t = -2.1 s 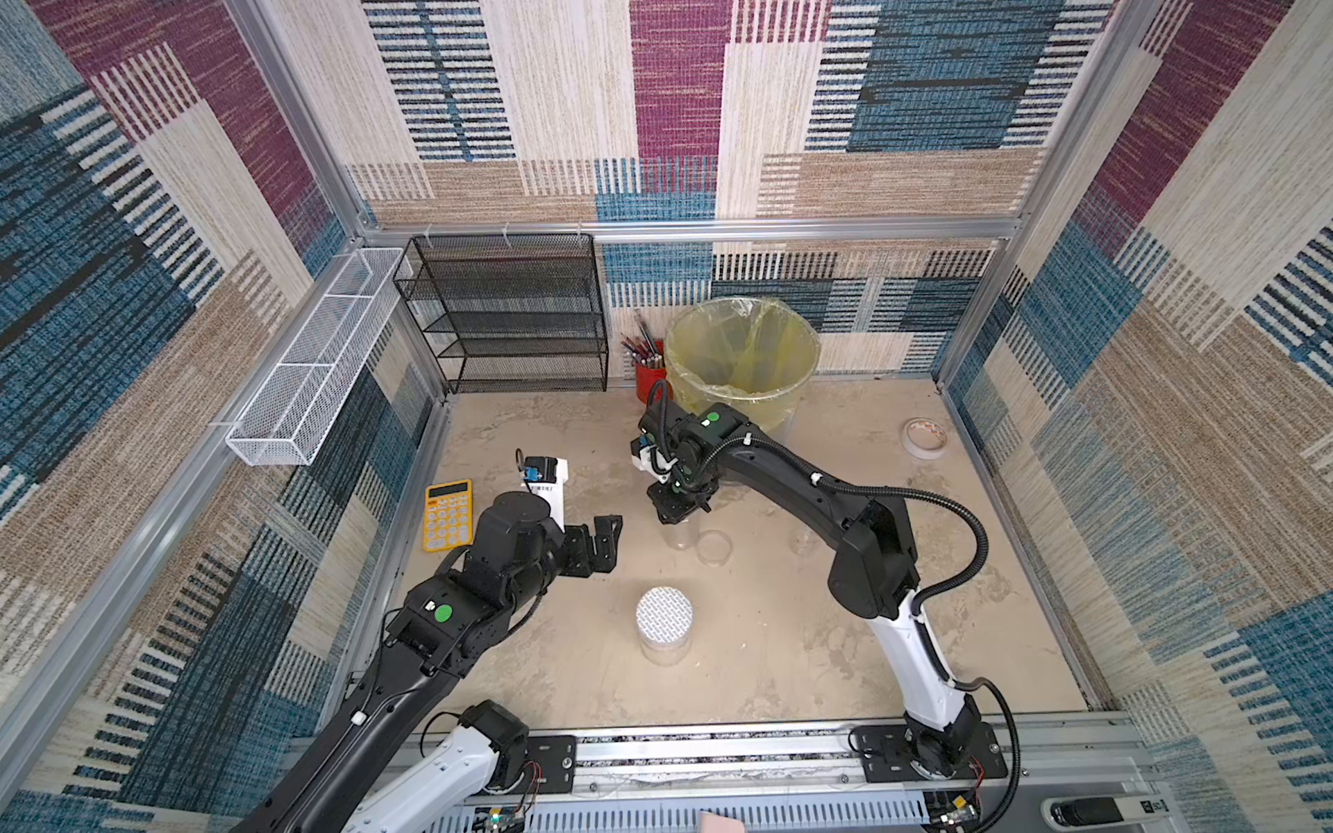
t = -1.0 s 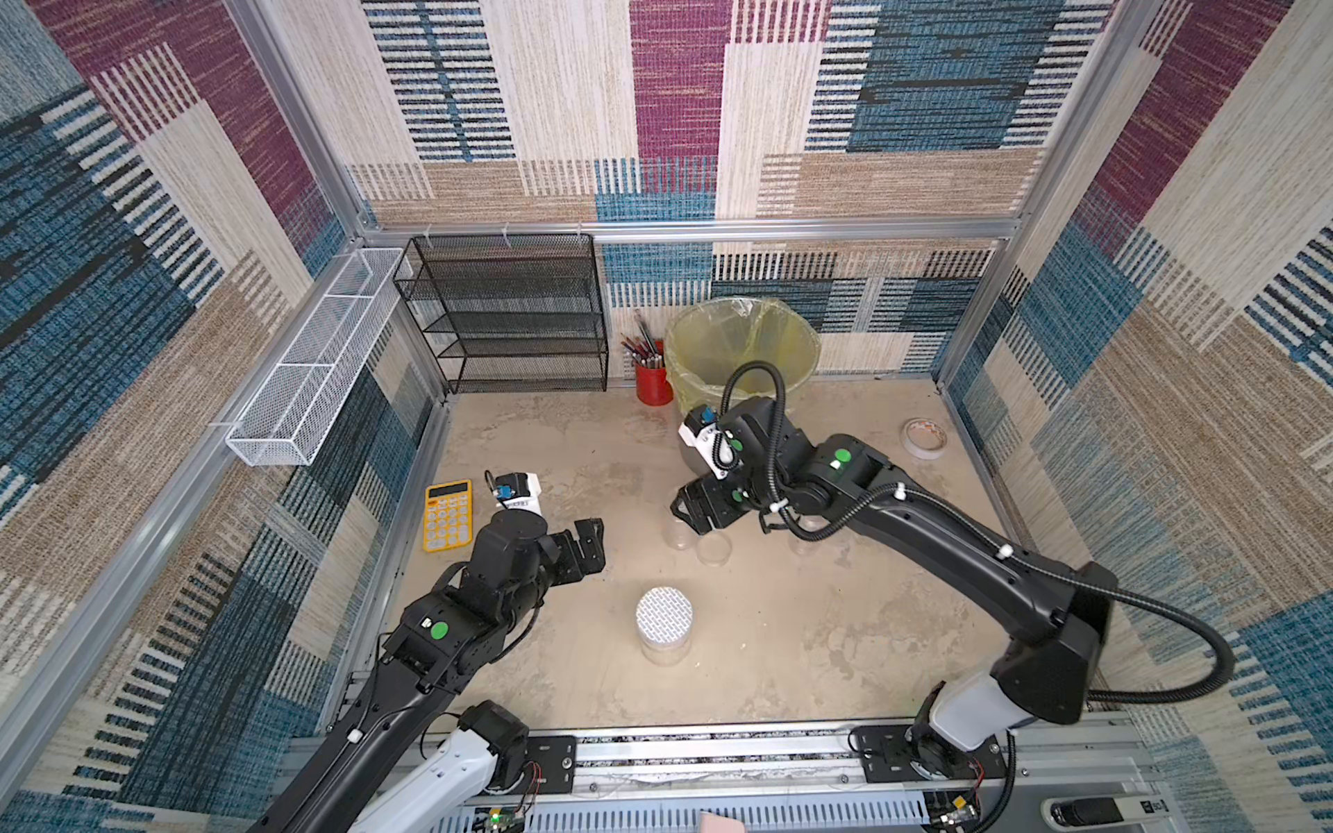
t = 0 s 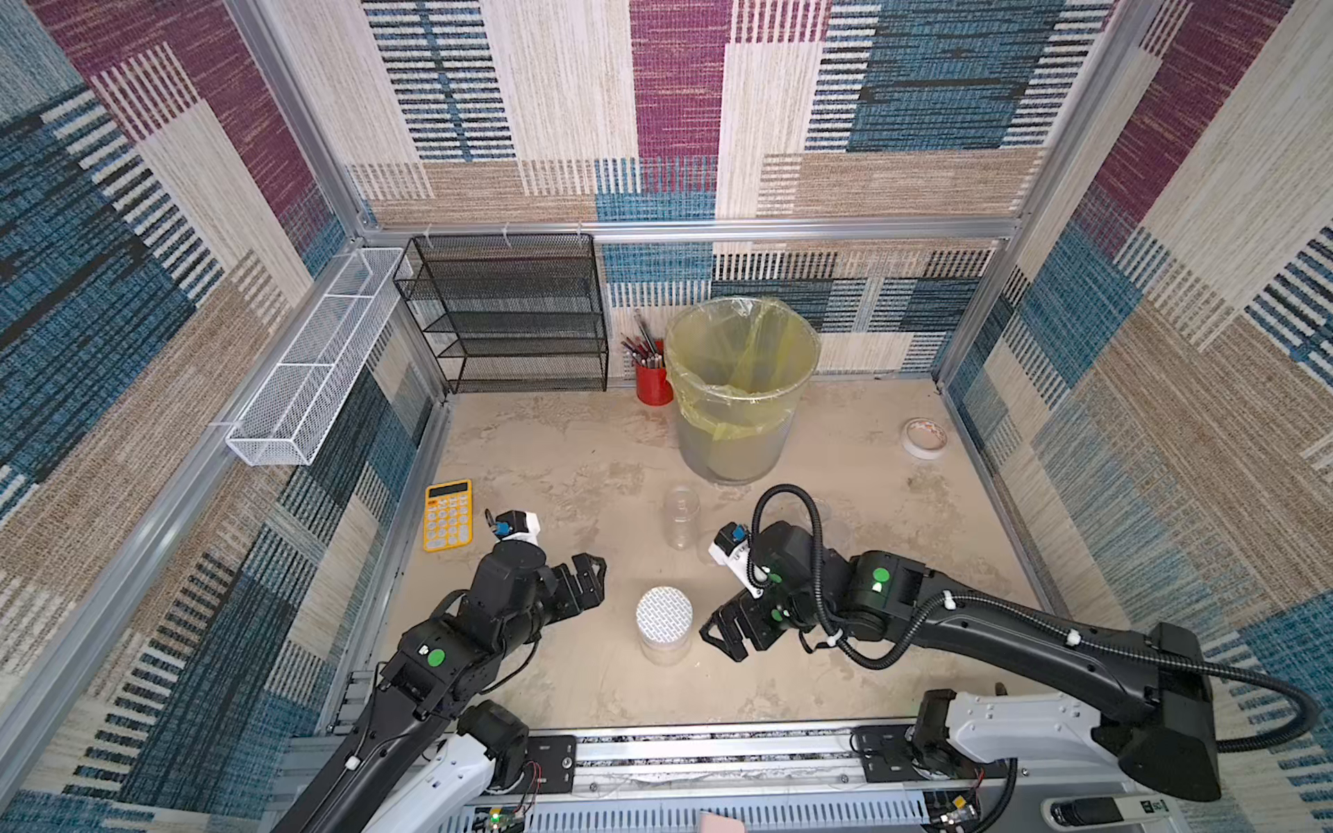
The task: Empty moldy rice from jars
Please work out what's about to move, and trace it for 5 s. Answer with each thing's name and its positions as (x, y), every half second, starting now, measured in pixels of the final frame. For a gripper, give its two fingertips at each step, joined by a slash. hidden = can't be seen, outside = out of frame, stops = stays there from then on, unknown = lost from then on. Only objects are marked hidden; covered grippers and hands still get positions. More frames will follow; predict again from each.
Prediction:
clear rice jar: (664, 631) (664, 631) (664, 631) (664, 631) (666, 629) (679, 617) (706, 571) (716, 512) (709, 503) (706, 521) (705, 522)
white patterned jar lid: (664, 614) (664, 614) (664, 614) (664, 614) (665, 612) (678, 596) (709, 545) (724, 484) (718, 470) (721, 483) (721, 485)
robot's left gripper: (551, 582)/(603, 563) (539, 596)/(590, 574) (536, 599)/(587, 578) (536, 601)/(587, 581) (536, 601)/(588, 582) (543, 585)/(595, 574) (598, 554)/(645, 566) (670, 527)/(707, 572) (682, 514)/(716, 564) (677, 497)/(714, 546) (681, 497)/(718, 546)
robot's right gripper: (703, 635)/(744, 601) (658, 639)/(705, 600) (645, 644)/(691, 604) (642, 644)/(685, 606) (644, 639)/(683, 606) (648, 631)/(689, 598) (694, 569)/(740, 546) (693, 506)/(737, 486) (692, 497)/(735, 476) (696, 515)/(736, 493) (695, 518)/(734, 496)

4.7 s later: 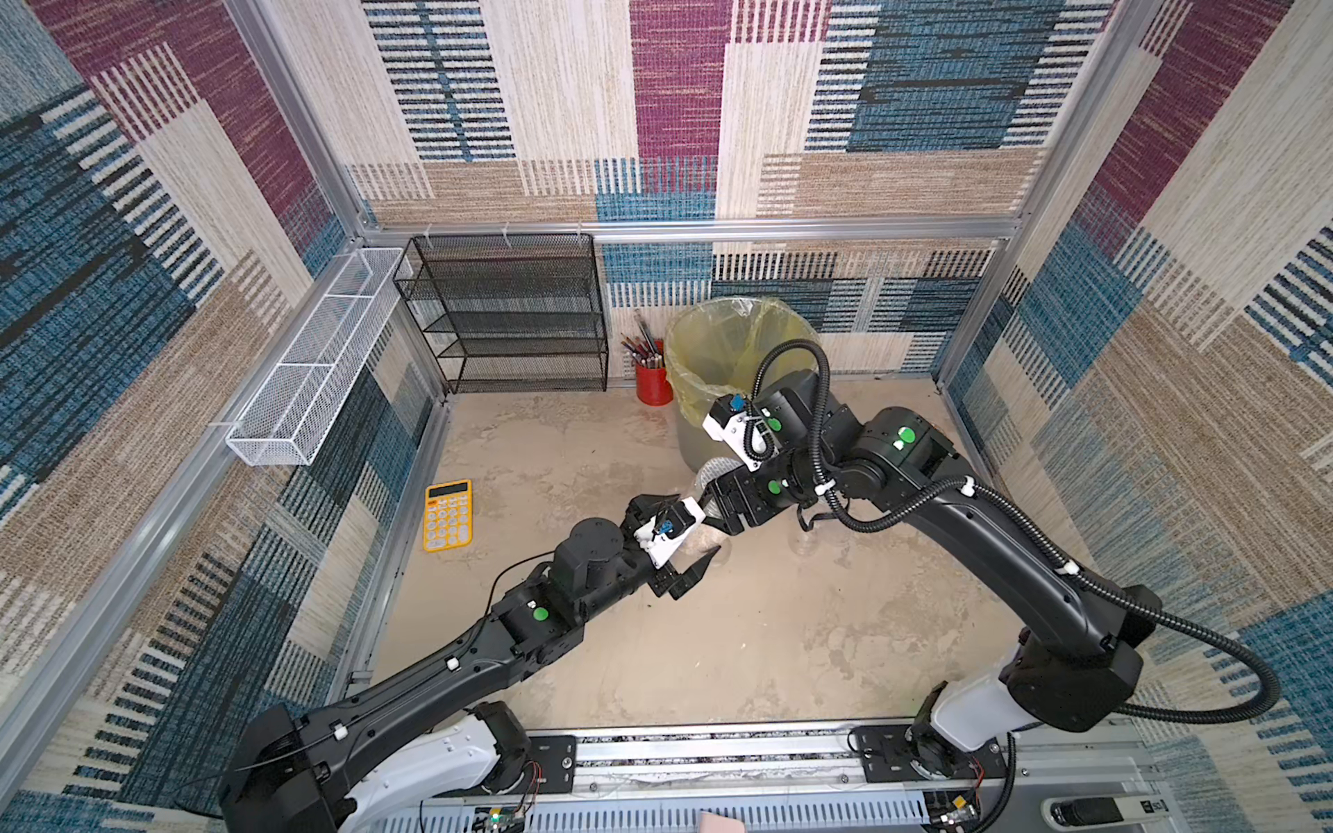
robot's right gripper: (696, 515)/(736, 493) (695, 519)/(733, 498) (694, 520)/(733, 498) (692, 523)/(730, 501) (688, 523)/(724, 502) (686, 524)/(722, 504) (686, 524)/(721, 504) (689, 528)/(730, 505) (692, 528)/(733, 506) (719, 543)/(757, 522) (711, 461)/(749, 467)

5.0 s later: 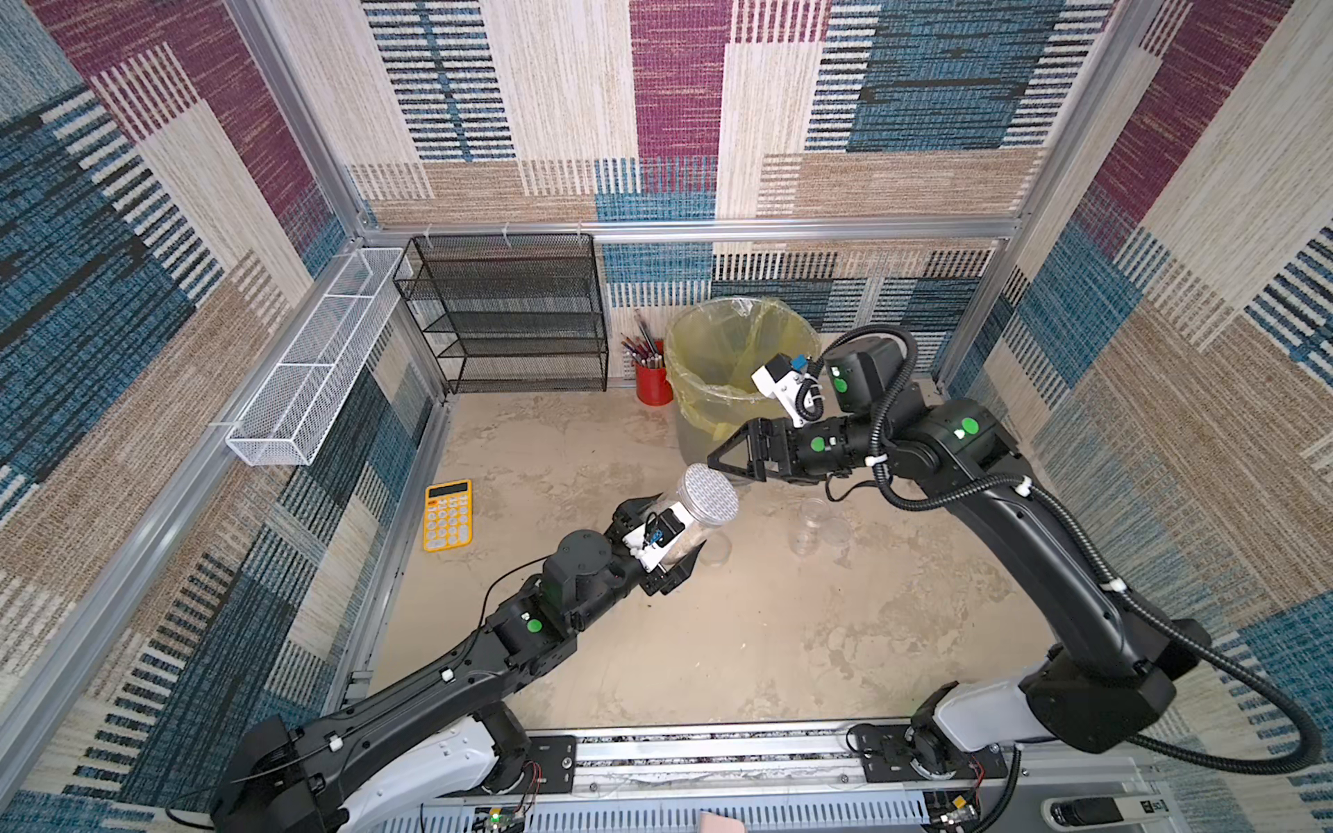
white patterned jar lid: (708, 496) (715, 496) (720, 496) (723, 496) (725, 497) (724, 493) (723, 489) (719, 472) (722, 458) (730, 475) (734, 500)
robot's left gripper: (666, 495)/(702, 539) (671, 492)/(706, 535) (673, 491)/(708, 534) (675, 491)/(709, 534) (675, 494)/(708, 538) (675, 506)/(706, 552) (677, 505)/(711, 549) (677, 501)/(712, 543) (674, 501)/(709, 542) (659, 502)/(697, 543) (654, 522)/(689, 563)
robot's right gripper: (711, 461)/(749, 467) (704, 474)/(749, 481) (703, 477)/(748, 481) (699, 482)/(743, 484) (706, 492)/(739, 491) (708, 505)/(736, 501) (704, 497)/(731, 487) (699, 488)/(722, 473) (702, 470)/(725, 455) (713, 477)/(737, 466) (725, 525)/(749, 514)

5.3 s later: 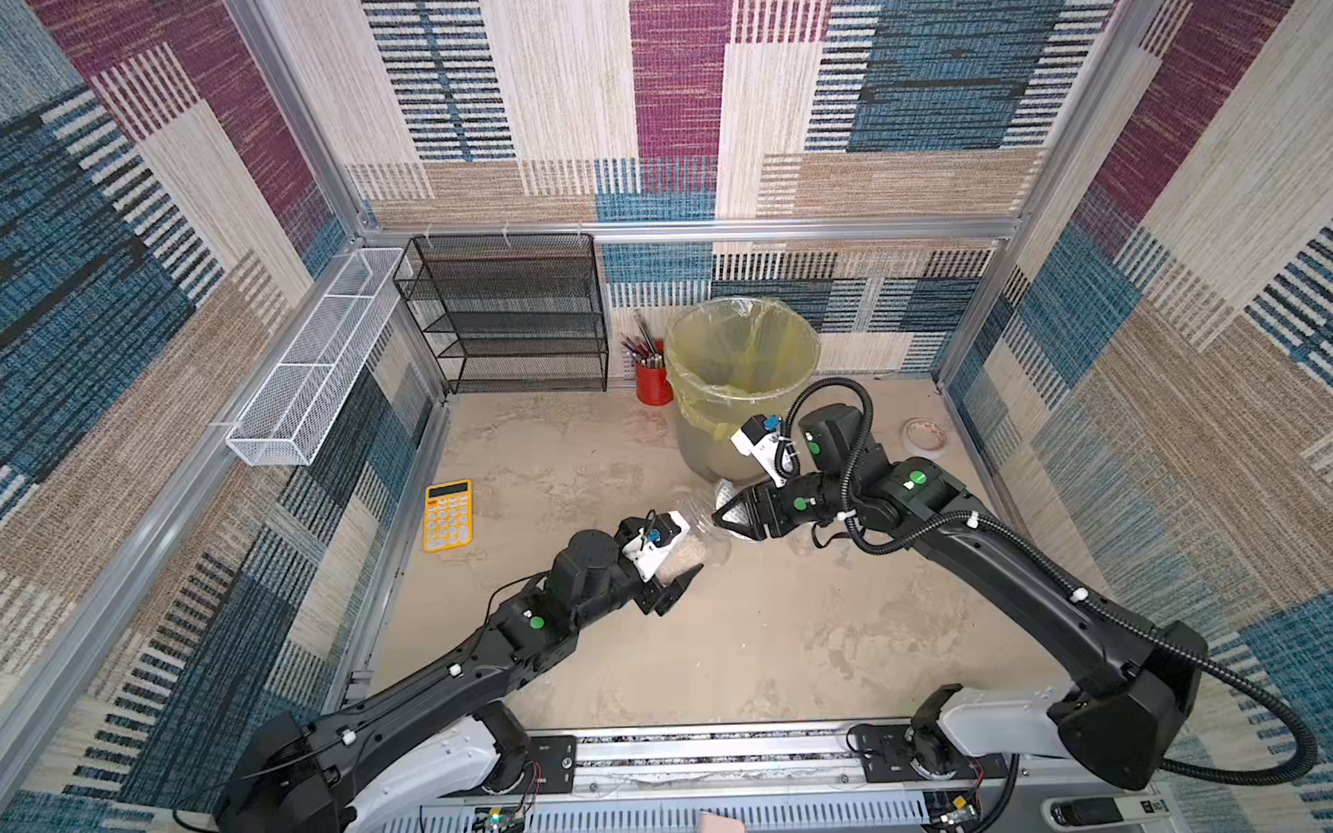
clear rice jar: (685, 539) (677, 528) (669, 519) (664, 516) (661, 518) (658, 521) (658, 521) (657, 518) (663, 499) (677, 428) (690, 338)
white patterned jar lid: (731, 506) (739, 498) (745, 527) (744, 588) (739, 606) (737, 612) stops
robot's left gripper: (665, 522)/(698, 563) (663, 510)/(700, 549) (644, 502)/(684, 541) (640, 502)/(681, 540) (638, 505)/(679, 543) (635, 505)/(677, 543) (635, 505)/(676, 543) (633, 503)/(674, 541) (638, 490)/(680, 528) (648, 412)/(691, 448) (659, 335)/(696, 370)
robot's right gripper: (714, 522)/(733, 512) (715, 512)/(737, 501) (736, 539)/(762, 529) (729, 608)/(755, 596) (720, 619)/(749, 605) (721, 620)/(754, 605) (716, 623)/(756, 605) (711, 623)/(756, 602) (700, 577)/(749, 557) (735, 558)/(786, 543) (751, 576)/(800, 562)

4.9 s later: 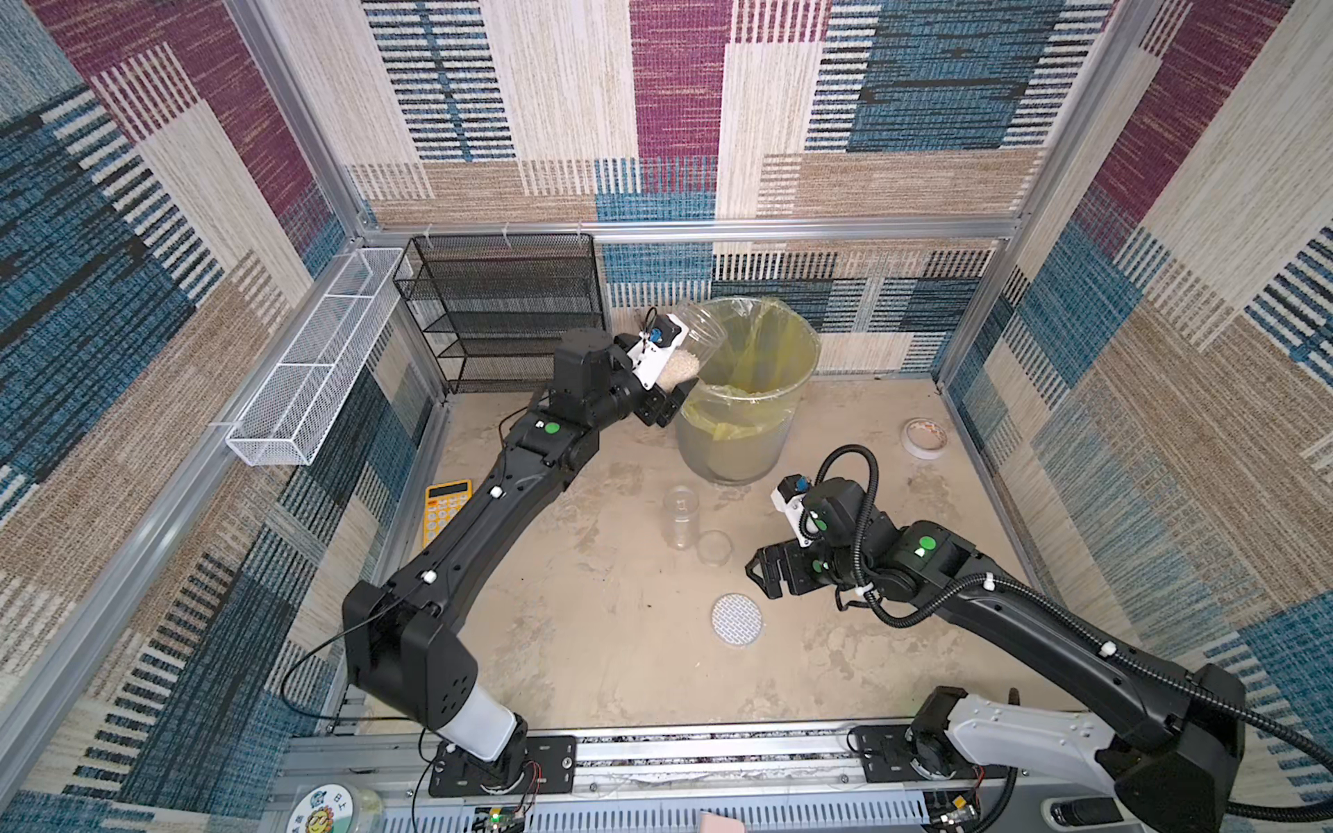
clear rice jar: (685, 348) (707, 306) (714, 319) (728, 326) (736, 333) (744, 342) (749, 345) (756, 353) (762, 360) (752, 351) (742, 342)
robot's left gripper: (658, 344)/(696, 380) (674, 295)/(704, 334) (684, 304)/(700, 348) (695, 296)/(696, 341) (709, 294)/(697, 336) (723, 303)/(699, 340) (735, 307)/(706, 339) (744, 317)/(714, 349) (751, 315)/(721, 346) (745, 294)/(716, 327) (727, 294)/(697, 328)
robot's right gripper: (748, 571)/(797, 556) (763, 593)/(810, 580) stops

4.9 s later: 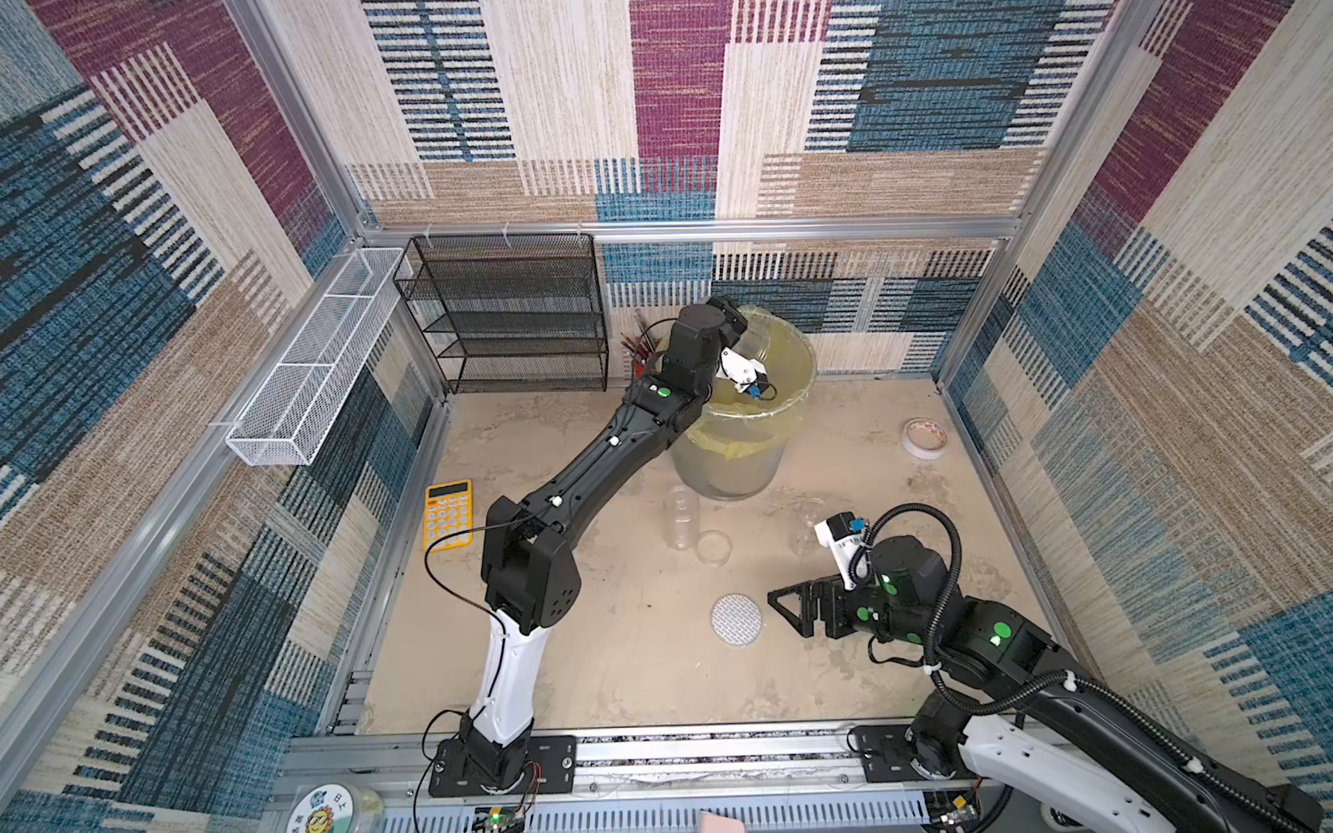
clear rice jar: (744, 344) (737, 335) (735, 335) (742, 340) (740, 343) (741, 342) (736, 342) (721, 345) (707, 349) (682, 384) (674, 449)
robot's left gripper: (730, 298)/(700, 332) (720, 295)/(690, 330) (717, 295)/(686, 330) (716, 297)/(686, 333) (717, 302)/(687, 338) (714, 298)/(685, 334) (710, 299)/(682, 336) (699, 268)/(685, 314) (668, 302)/(693, 351) (631, 388)/(672, 426) (629, 458)/(668, 494)
robot's right gripper: (769, 599)/(809, 589) (761, 591)/(801, 581) (761, 583)/(800, 573) (758, 583)/(797, 573) (757, 578)/(796, 567) (754, 574)/(793, 562) (752, 573)/(791, 561) (753, 576)/(792, 564) (759, 543)/(798, 528) (736, 479)/(779, 452) (707, 479)/(739, 438)

